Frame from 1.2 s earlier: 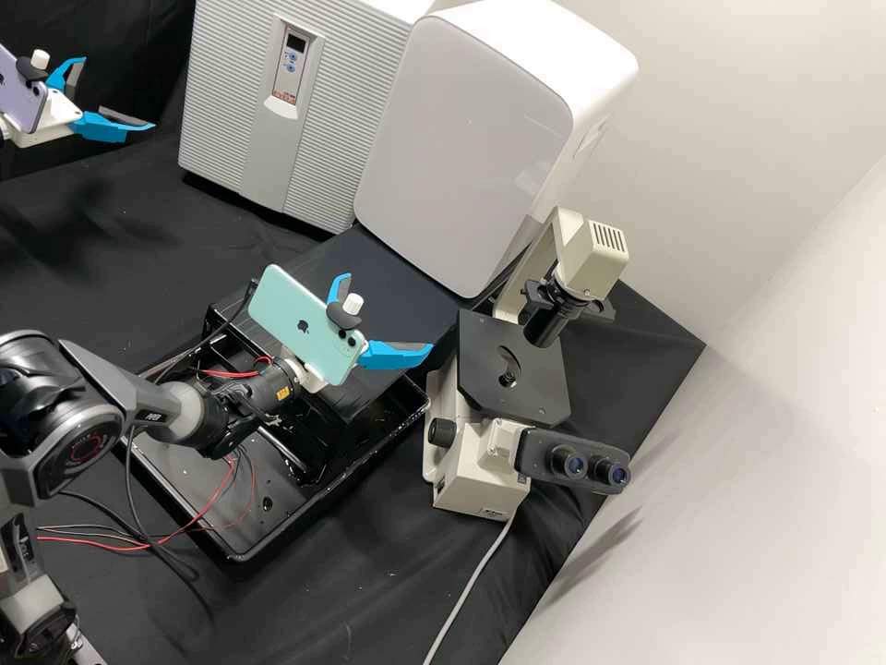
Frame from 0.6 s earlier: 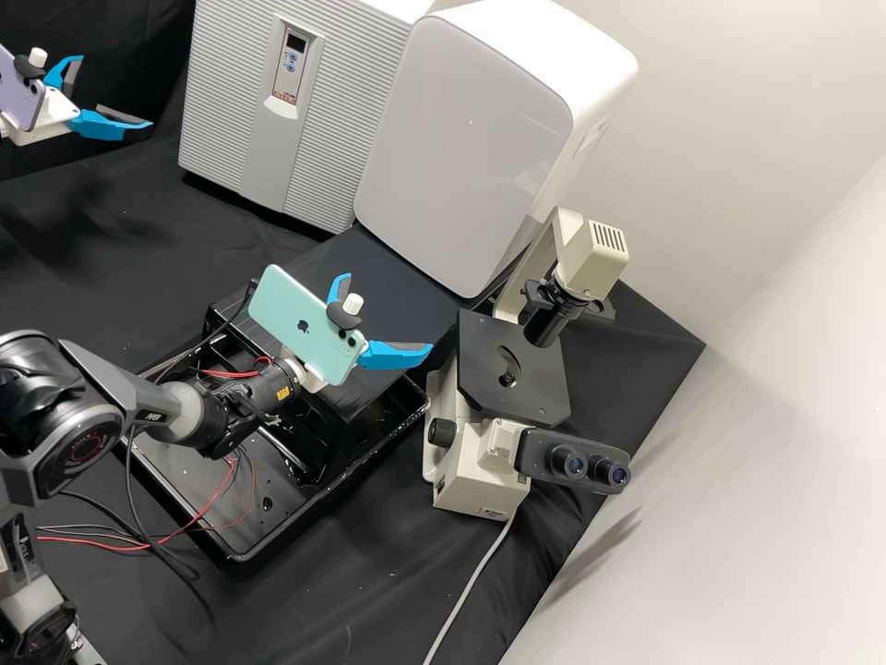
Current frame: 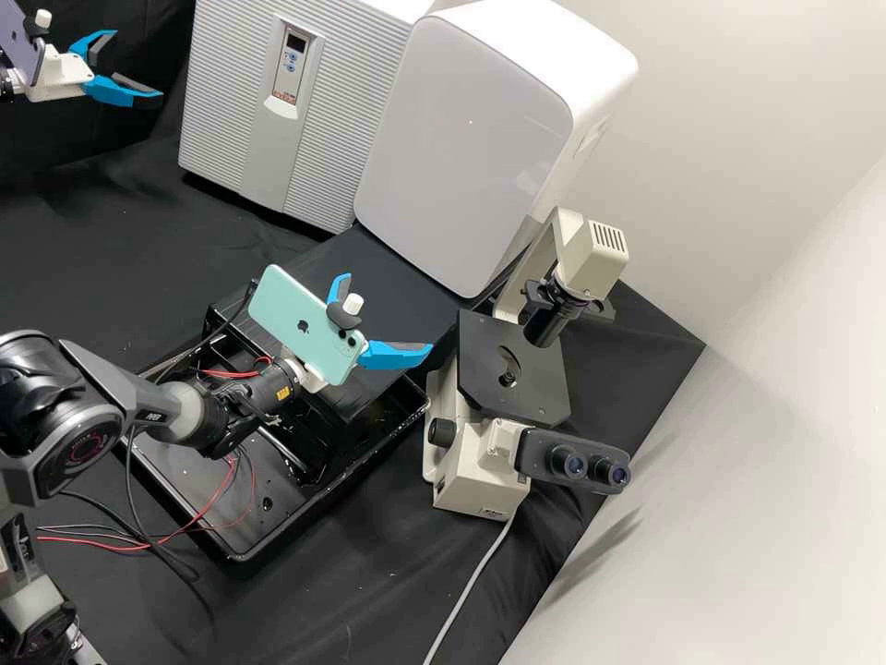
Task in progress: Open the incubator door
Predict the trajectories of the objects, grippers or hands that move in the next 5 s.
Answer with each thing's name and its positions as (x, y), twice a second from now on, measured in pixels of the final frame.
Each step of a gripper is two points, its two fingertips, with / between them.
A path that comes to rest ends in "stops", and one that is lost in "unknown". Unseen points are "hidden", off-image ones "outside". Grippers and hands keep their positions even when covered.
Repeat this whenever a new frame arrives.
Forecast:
left gripper: (118, 32)/(163, 96) (152, 29)/(184, 96) (186, 26)/(204, 97) (198, 37)/(220, 106) (198, 39)/(220, 106) (197, 43)/(220, 106) (197, 42)/(220, 104) (197, 42)/(221, 104) (197, 44)/(220, 105) (197, 44)/(220, 99) (197, 45)/(219, 90)

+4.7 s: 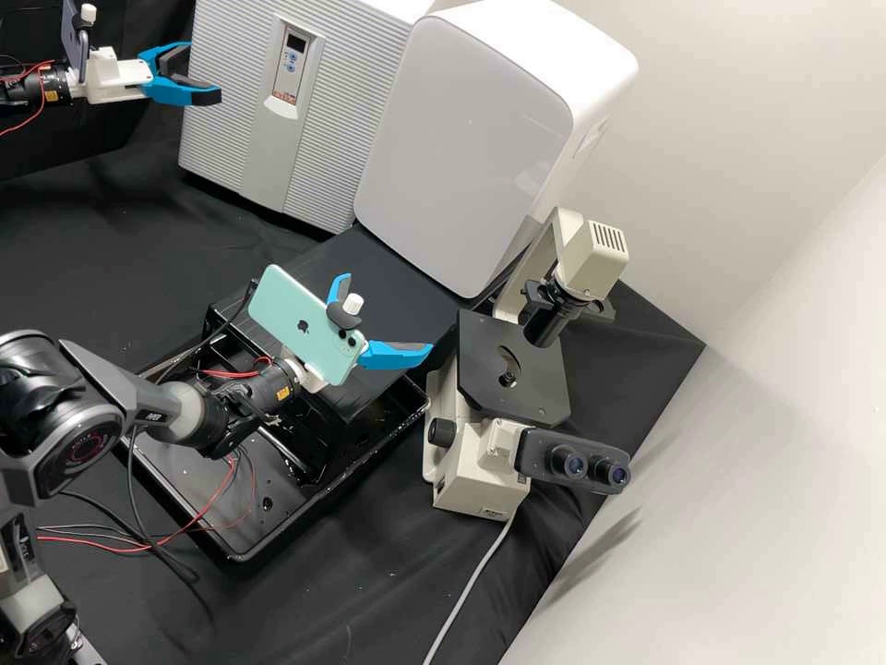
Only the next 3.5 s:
white ribbed incubator door: (285, 103) (285, 103) (284, 104) (281, 106) (281, 114) (290, 132) (306, 150) (314, 157)
left gripper: (197, 44)/(221, 94) (197, 45)/(218, 86) (194, 49)/(211, 81) (187, 56)/(198, 80) (178, 70)/(183, 87) (163, 86)/(166, 102) (146, 77)/(151, 94) (137, 58)/(144, 75)

